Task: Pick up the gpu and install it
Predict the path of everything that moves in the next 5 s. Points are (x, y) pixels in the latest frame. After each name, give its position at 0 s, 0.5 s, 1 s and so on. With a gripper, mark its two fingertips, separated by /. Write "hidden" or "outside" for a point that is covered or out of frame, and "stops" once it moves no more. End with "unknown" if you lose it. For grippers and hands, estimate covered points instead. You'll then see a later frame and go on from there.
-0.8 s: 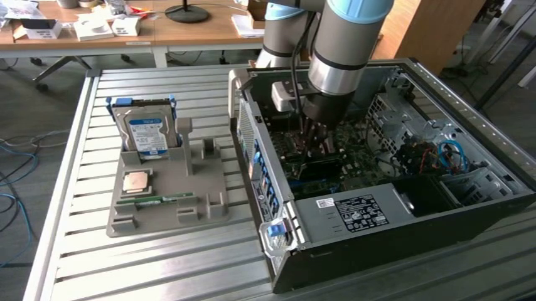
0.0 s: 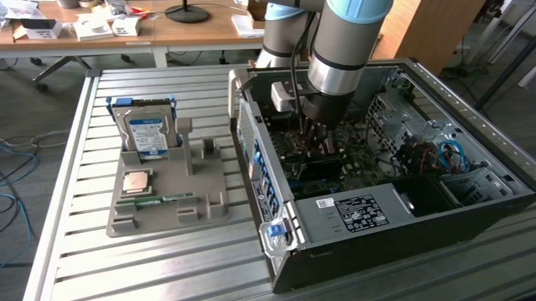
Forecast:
gripper: (306, 157)/(306, 157) (306, 157)/(306, 157) (306, 157)/(306, 157) (306, 157)/(306, 157) (306, 157)/(306, 157) (306, 156)/(306, 156) (307, 154)/(307, 154) (309, 150)/(309, 150) (310, 145)/(310, 145) stops

